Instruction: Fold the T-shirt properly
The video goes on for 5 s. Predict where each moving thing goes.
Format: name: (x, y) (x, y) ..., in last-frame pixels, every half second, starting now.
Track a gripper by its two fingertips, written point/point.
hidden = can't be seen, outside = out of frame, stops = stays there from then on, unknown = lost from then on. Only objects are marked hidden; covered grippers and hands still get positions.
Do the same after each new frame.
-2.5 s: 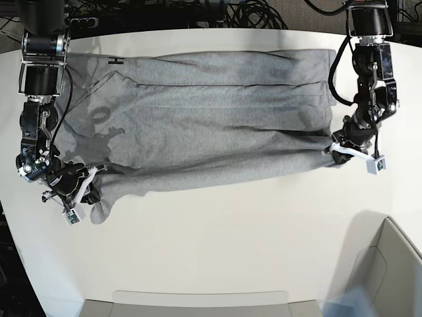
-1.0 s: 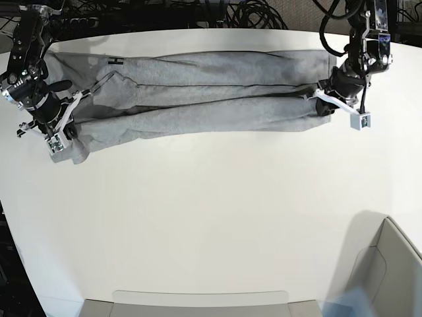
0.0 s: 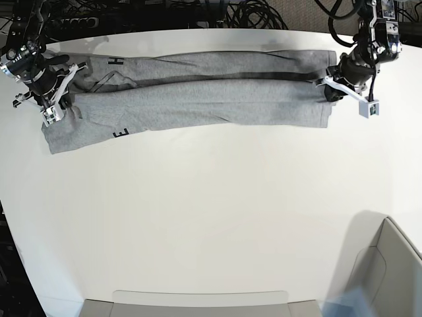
grey printed T-shirt: (181, 94) (181, 94) (181, 96) (180, 97) (181, 98) (191, 99) (194, 99) (186, 99) (182, 98) stops
robot's left gripper: (326, 92)/(324, 93) (332, 91)/(318, 93) (325, 85)/(312, 87) (306, 83)/(296, 82) (331, 88)/(328, 88) (344, 112)/(342, 112) (295, 97)/(292, 97) (250, 92)/(247, 91) (238, 101)/(233, 99) (221, 113)/(209, 110) (270, 119)/(261, 119)
robot's right gripper: (66, 105)/(64, 106) (73, 98)/(62, 103) (85, 92)/(74, 97) (83, 92)/(72, 98) (83, 92)/(72, 98) (87, 98)/(76, 104) (89, 100)/(78, 105) (90, 101)/(79, 107) (93, 101)/(83, 107) stops

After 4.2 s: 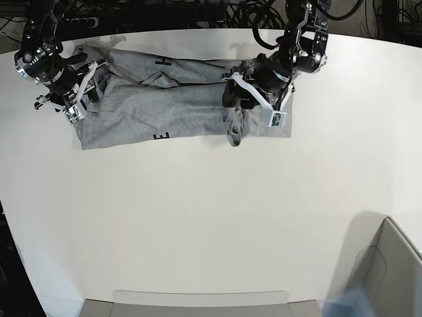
grey printed T-shirt: (182, 98) (182, 98) (182, 98) (182, 98) (182, 98) (182, 98) (184, 98) (184, 100) (173, 110) (174, 120) (192, 119)
robot's left gripper: (234, 102)/(218, 98) (257, 122)/(247, 121) (255, 103)/(246, 102) (209, 97)/(199, 93) (209, 99)/(199, 95) (209, 98)/(200, 94) (209, 98)/(199, 94) (209, 98)/(199, 93) (210, 95)/(200, 91) (257, 89)/(247, 87) (293, 89)/(283, 89)
robot's right gripper: (93, 102)/(82, 108) (93, 105)/(82, 110) (93, 106)/(82, 112) (93, 112)/(82, 118) (98, 120)/(87, 123) (85, 97)/(76, 97) (101, 104)/(93, 103) (129, 103)/(124, 104) (96, 126)/(94, 127) (124, 159)/(122, 161) (172, 139)/(171, 142)

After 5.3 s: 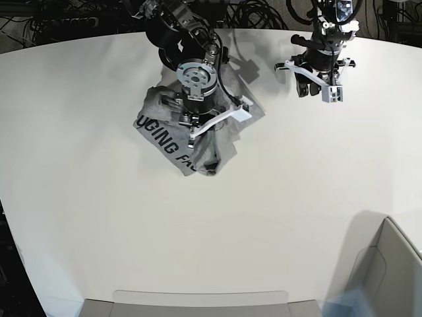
grey printed T-shirt: (199, 117) (202, 116) (204, 115) (205, 114) (205, 113) (205, 113) (205, 113) (205, 113) (206, 111) (206, 111) (212, 114)
robot's left gripper: (301, 91)/(291, 91) (301, 91)/(291, 91) (311, 90)/(301, 91) (334, 83)/(325, 85) (352, 85)/(343, 87) (370, 88)/(362, 91) (365, 86)/(357, 90) (365, 86)/(357, 90) (300, 100)/(293, 100) (199, 86)/(198, 86) (205, 76)/(205, 76)
robot's right gripper: (198, 131)/(197, 134) (222, 119)/(219, 129) (236, 113)/(235, 124) (238, 92)/(238, 104) (222, 98)/(220, 110) (238, 123)/(231, 136) (190, 125)/(182, 135) (229, 79)/(224, 91) (164, 161)/(158, 168) (111, 162)/(110, 162) (135, 145)/(135, 145)

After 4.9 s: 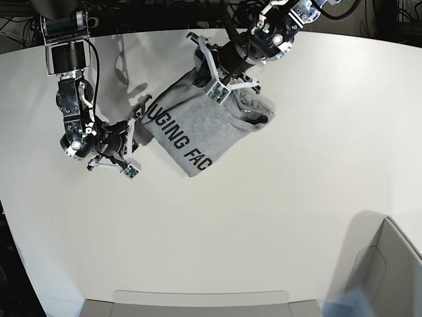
grey printed T-shirt: (206, 111) (235, 126) (252, 127) (268, 141) (280, 150) (284, 152) (293, 154) (308, 154) (322, 153) stops
robot's left gripper: (198, 77)/(198, 77) (278, 116)/(278, 115) (284, 135)/(283, 135) (230, 81)/(230, 80) (310, 122)/(310, 121) (272, 147)/(271, 147) (313, 139)/(313, 139) (340, 169)/(340, 169) (345, 68)/(345, 68) (344, 14)/(343, 14) outside
robot's right gripper: (133, 147)/(133, 147) (178, 101)/(178, 101) (153, 141)/(153, 142) (179, 136)/(179, 137) (215, 122)/(215, 122) (132, 138)/(132, 138) (128, 131)/(128, 131) (128, 139)/(128, 139) (130, 57)/(129, 57) outside outside

